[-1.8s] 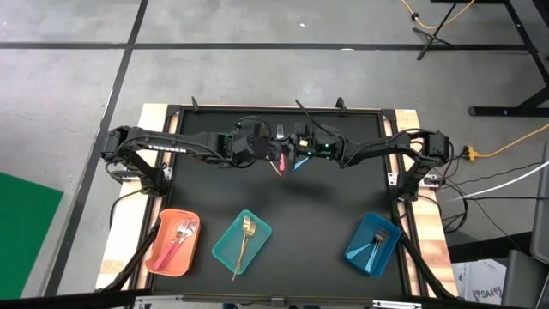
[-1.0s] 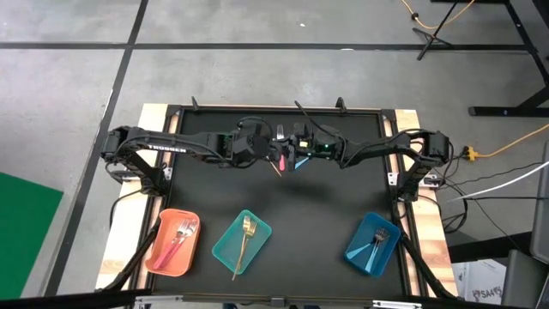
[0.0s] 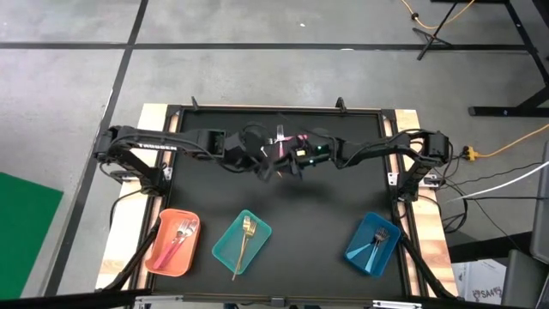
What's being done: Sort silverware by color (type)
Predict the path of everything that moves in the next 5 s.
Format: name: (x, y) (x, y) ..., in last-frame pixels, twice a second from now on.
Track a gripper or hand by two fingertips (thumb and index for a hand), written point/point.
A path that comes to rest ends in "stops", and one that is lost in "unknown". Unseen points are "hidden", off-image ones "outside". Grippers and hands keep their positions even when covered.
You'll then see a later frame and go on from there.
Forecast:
gold fork: hidden (246, 234) (235, 257) (234, 250) (234, 247) (236, 243) stops
left gripper: (262, 166)/(264, 162) (251, 224)/(254, 225) (245, 245)/(248, 247) (244, 238)/(247, 240) (244, 235)/(247, 237) (245, 235)/(255, 234) (248, 230)/(259, 227) (252, 223)/(262, 219) (254, 219)/(263, 214) stops
right gripper: (274, 168)/(273, 160) (279, 175)/(277, 172) (280, 175)/(279, 172) (280, 175)/(279, 172) (280, 175)/(279, 172) (280, 175)/(279, 172) (292, 169)/(289, 164) (306, 162)/(303, 154) (314, 158)/(311, 148) (314, 158)/(312, 150) (315, 158)/(313, 152)

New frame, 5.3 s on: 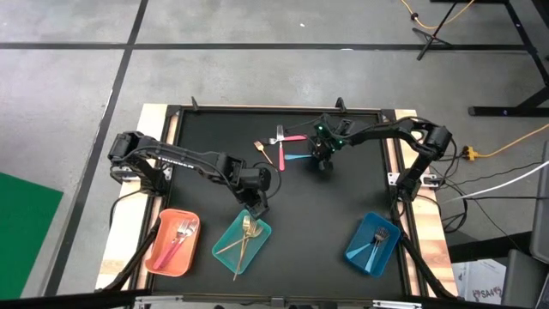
blue-handled fork: (303, 156) (304, 166) (309, 179) (329, 206) (350, 233) (363, 249) (365, 249) (367, 250) (367, 253) (364, 260) (363, 262)
left gripper: (255, 217)/(264, 213) (250, 207)/(259, 202) (246, 198)/(256, 193) (246, 196)/(256, 190) stops
right gripper: (315, 158)/(314, 154) (316, 166)/(315, 162) (321, 178)/(320, 173) (342, 203)/(340, 199) (362, 229)/(360, 225) (375, 244)/(373, 240) (376, 243)/(374, 240) (378, 242)/(375, 240) (378, 244)/(376, 242) (377, 249)/(375, 247) (375, 252)/(373, 249)

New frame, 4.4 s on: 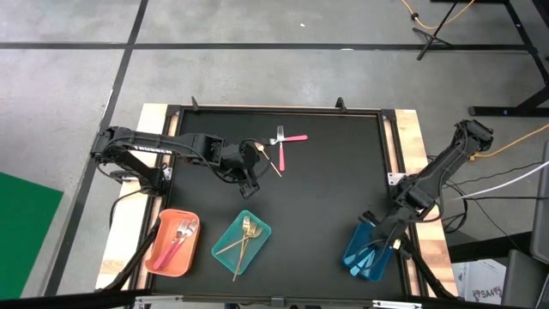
left gripper: (245, 192)/(256, 186) (245, 192)/(256, 186) (245, 192)/(256, 186) (245, 192)/(256, 186) (247, 190)/(257, 184) (256, 179)/(264, 171) (259, 169)/(268, 162) (261, 161)/(270, 154) (262, 156)/(271, 150) stops
right gripper: (377, 249)/(375, 246) (376, 251)/(373, 249) (374, 252)/(372, 249) (377, 253)/(368, 247) (377, 253)/(367, 246) (377, 250)/(366, 243) (363, 232)/(354, 224) (346, 211)/(340, 202) (335, 198)/(331, 189) stops

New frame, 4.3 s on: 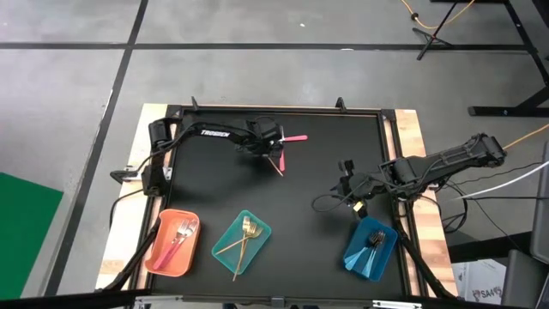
left gripper: (262, 156)/(272, 151) (263, 156)/(272, 151) (264, 155)/(273, 150) (265, 154)/(274, 150) (263, 152)/(271, 148) (260, 150)/(269, 146) (258, 148)/(267, 144) (258, 148)/(266, 145) (258, 147)/(263, 146) (258, 147)/(262, 146) (262, 155)/(266, 155)

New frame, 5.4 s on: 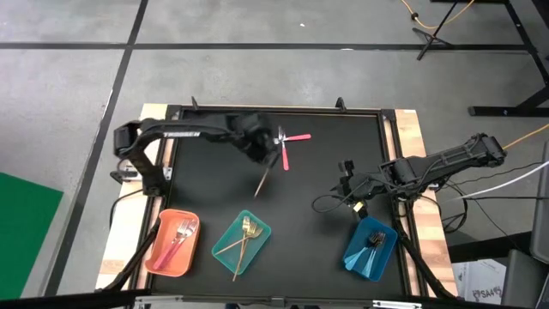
gold fork: (264, 177) (248, 225) (237, 260) (239, 248) stops
left gripper: (268, 166)/(271, 166) (254, 214)/(257, 215) (243, 249)/(247, 251) (244, 237)/(248, 239) (244, 235)/(251, 239) (247, 228)/(258, 231) (257, 211)/(267, 208) (270, 178)/(279, 172) (278, 155)/(286, 147) (285, 147)/(290, 137) (289, 147)/(291, 135)
right gripper: (335, 198)/(331, 189) (328, 198)/(324, 189) (322, 197)/(319, 190) (321, 197)/(319, 190) (321, 197)/(319, 190) (321, 197)/(319, 190) (320, 197)/(318, 190) (319, 197)/(317, 189) stops

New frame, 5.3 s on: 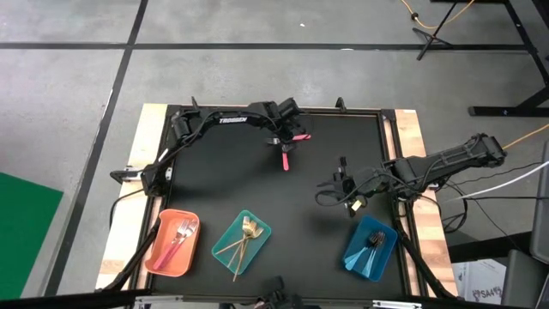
pink-handled fork: (289, 139) (289, 139) (289, 139) (289, 139) (289, 139) (289, 139) (289, 139) (274, 142) (269, 142) stops
left gripper: (287, 148)/(289, 136) (286, 148)/(287, 136) (283, 148)/(285, 136) (280, 149)/(283, 136) (278, 149)/(281, 136) (275, 147)/(278, 136) (272, 144)/(274, 137) (260, 147)/(261, 142) (259, 150)/(261, 142) (267, 149)/(269, 137) (264, 150)/(267, 139)
human hand: outside (256, 307)/(261, 301) (254, 307)/(260, 299) (251, 305)/(260, 297) (248, 303)/(261, 295) (244, 301)/(258, 293) (238, 300)/(251, 293) (224, 306)/(237, 300) (231, 307)/(237, 303) stops

